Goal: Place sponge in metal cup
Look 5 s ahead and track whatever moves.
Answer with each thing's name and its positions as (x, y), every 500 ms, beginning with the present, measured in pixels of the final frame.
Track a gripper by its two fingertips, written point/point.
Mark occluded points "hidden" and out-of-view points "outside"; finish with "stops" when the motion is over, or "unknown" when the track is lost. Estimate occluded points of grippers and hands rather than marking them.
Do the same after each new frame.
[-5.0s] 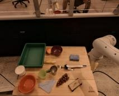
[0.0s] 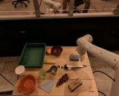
robot's right gripper: (82, 61)/(77, 51) (82, 61)/(76, 52) (81, 62)/(76, 52) (81, 63)/(75, 54) (81, 63)/(75, 55) (81, 64)/(75, 55) (81, 65)/(74, 56) (80, 65)/(74, 56) (80, 65)/(73, 56) stops

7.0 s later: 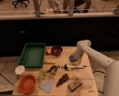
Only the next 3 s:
blue sponge: (74, 58) (74, 58) (75, 58) (75, 58) (76, 58) (76, 58) (77, 58)
robot's right gripper: (79, 65)/(72, 56) (79, 64)/(72, 56) (78, 63)/(73, 56) (76, 61)/(75, 59) (76, 60)/(76, 60) (78, 60)/(77, 60) (79, 60)/(79, 59)

